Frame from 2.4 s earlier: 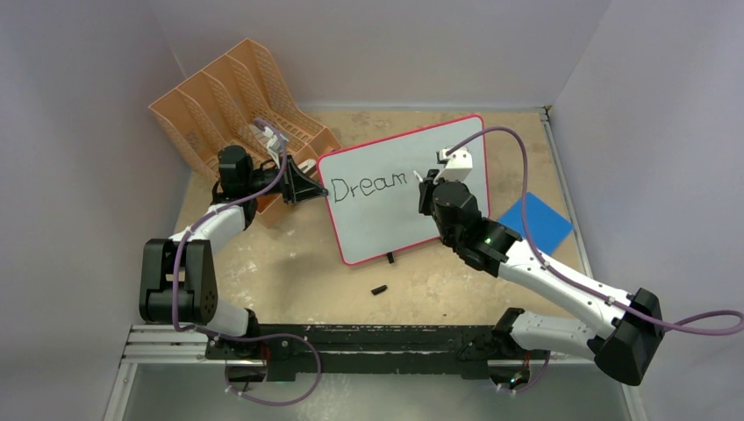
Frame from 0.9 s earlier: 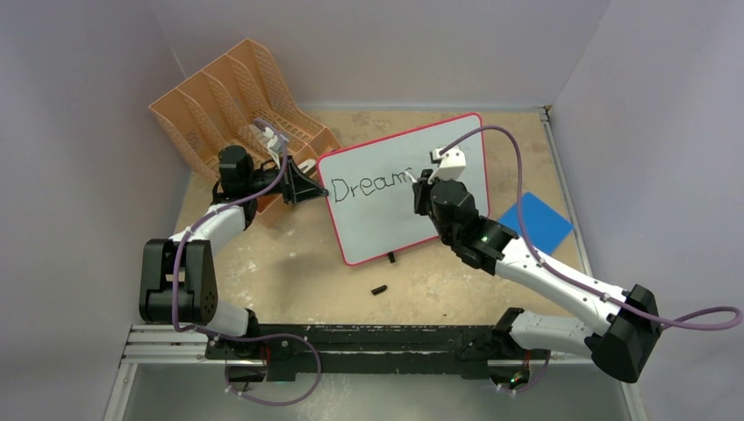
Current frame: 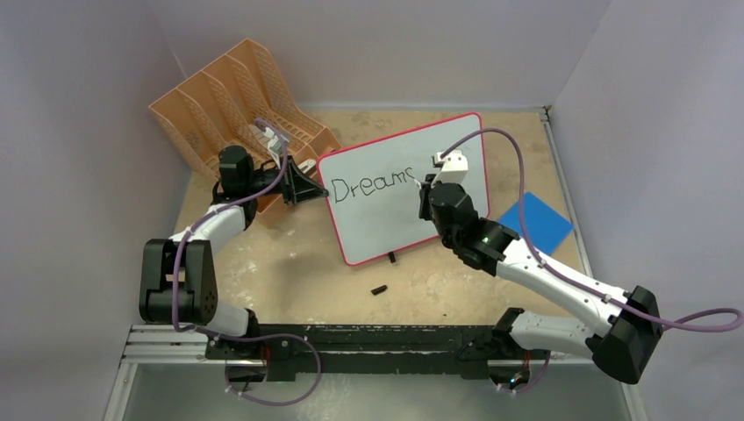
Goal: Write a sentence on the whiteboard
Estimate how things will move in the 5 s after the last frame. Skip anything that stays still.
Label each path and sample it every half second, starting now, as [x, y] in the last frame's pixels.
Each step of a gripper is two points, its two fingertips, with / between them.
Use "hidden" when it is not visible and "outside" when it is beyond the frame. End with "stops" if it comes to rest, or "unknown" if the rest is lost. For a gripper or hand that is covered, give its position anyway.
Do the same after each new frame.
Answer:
white marker pen: [423, 187] [420, 191] [425, 188] [432, 184] [422, 189] [411, 195] [382, 219] [367, 226] [362, 224] [360, 226] [360, 231]
robot's right gripper: [424, 189]/[426, 189] [420, 192]/[423, 192] [424, 188]/[427, 188] [433, 185]/[436, 185] [443, 181]/[446, 181] [416, 193]/[419, 192] [378, 224]/[380, 223] [366, 227]/[369, 226] [361, 224]/[364, 223] [360, 227]/[363, 226] [361, 231]/[364, 230]

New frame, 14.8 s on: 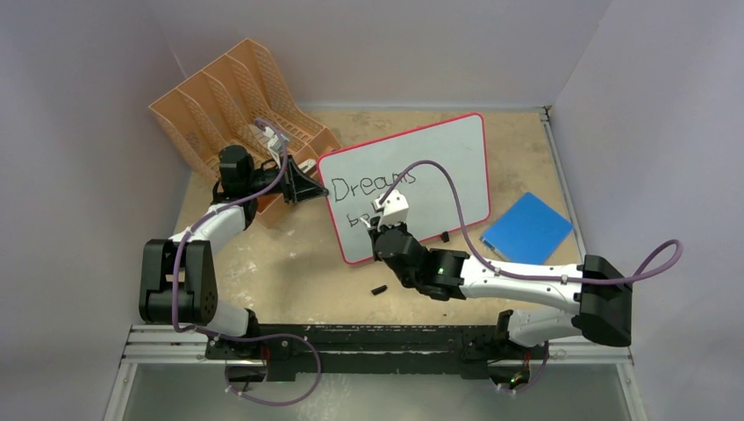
white marker pen: [371, 227] [370, 230] [371, 232] [375, 231] [380, 226] [386, 221] [388, 220] [388, 220] [386, 219] stops
robot's right gripper: [371, 228]/[374, 227] [369, 230]/[372, 229] [371, 232]/[374, 231] [375, 234]/[377, 233] [380, 232]/[383, 231] [385, 222]/[388, 221] [388, 221]/[391, 220] [387, 221]/[390, 220] [385, 220]/[388, 219] stops

